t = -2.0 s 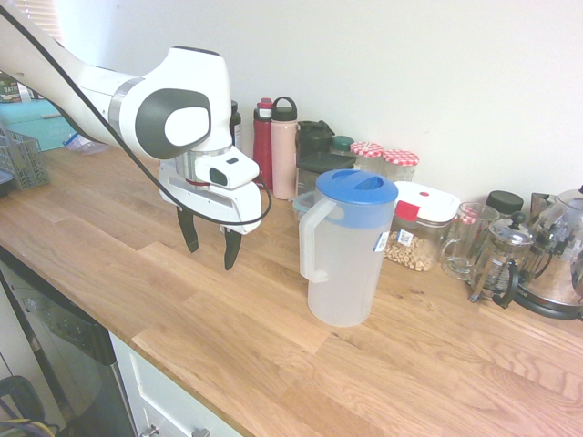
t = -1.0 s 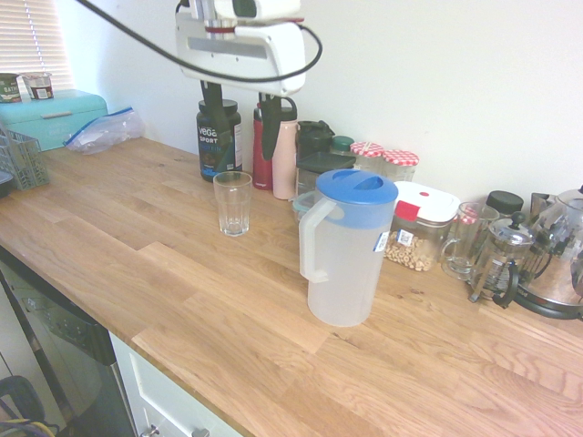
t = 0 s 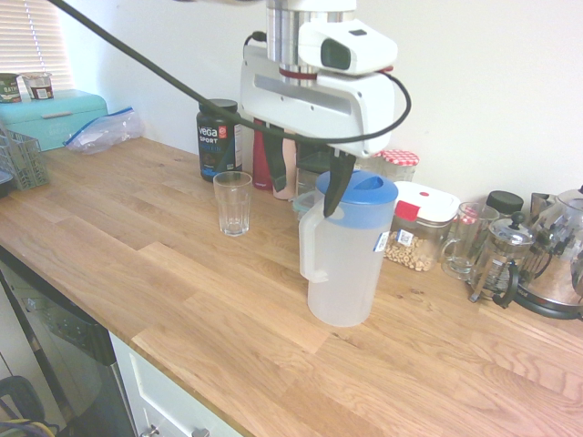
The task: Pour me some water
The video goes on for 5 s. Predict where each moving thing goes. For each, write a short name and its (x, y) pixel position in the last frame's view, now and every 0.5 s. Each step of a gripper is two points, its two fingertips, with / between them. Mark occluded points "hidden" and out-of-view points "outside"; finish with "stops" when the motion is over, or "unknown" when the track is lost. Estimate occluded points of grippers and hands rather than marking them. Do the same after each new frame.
translucent pitcher with blue lid: (347, 247) (347, 247) (347, 247) (347, 247) (348, 245) (341, 231) (297, 173) (247, 159) (242, 172) (239, 178) (239, 184)
gripper: (327, 204)/(283, 182) (336, 229)/(295, 208) (339, 234)/(298, 213) (334, 235)/(309, 222) (327, 231)/(318, 226) (325, 216)/(321, 215) (288, 153)/(283, 153) (249, 132)/(244, 133) (243, 136)/(239, 137) (239, 134)/(235, 135) (235, 138)/(231, 139)

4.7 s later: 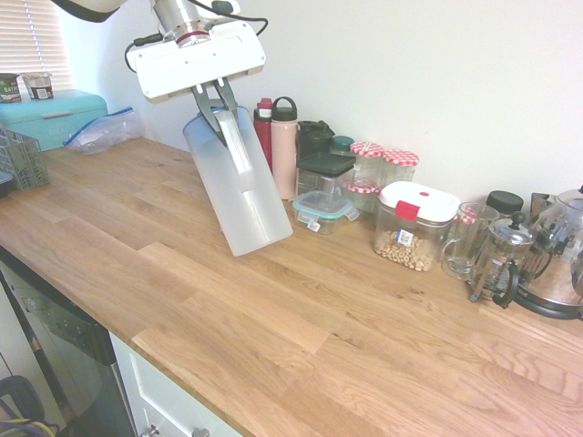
translucent pitcher with blue lid: (238, 179) (240, 186) (243, 193) (246, 196) (254, 196) (263, 193) (270, 182) (273, 133) (310, 150) (345, 180) (357, 215)
gripper: (235, 135)/(230, 137) (237, 137)/(233, 138) (239, 136)/(235, 138) (242, 139)/(238, 140) (249, 142)/(246, 143) (264, 143)/(260, 144) (266, 128)/(263, 129) (282, 85)/(277, 86) (318, 122)/(313, 123) (337, 164)/(333, 163) (337, 203)/(333, 201)

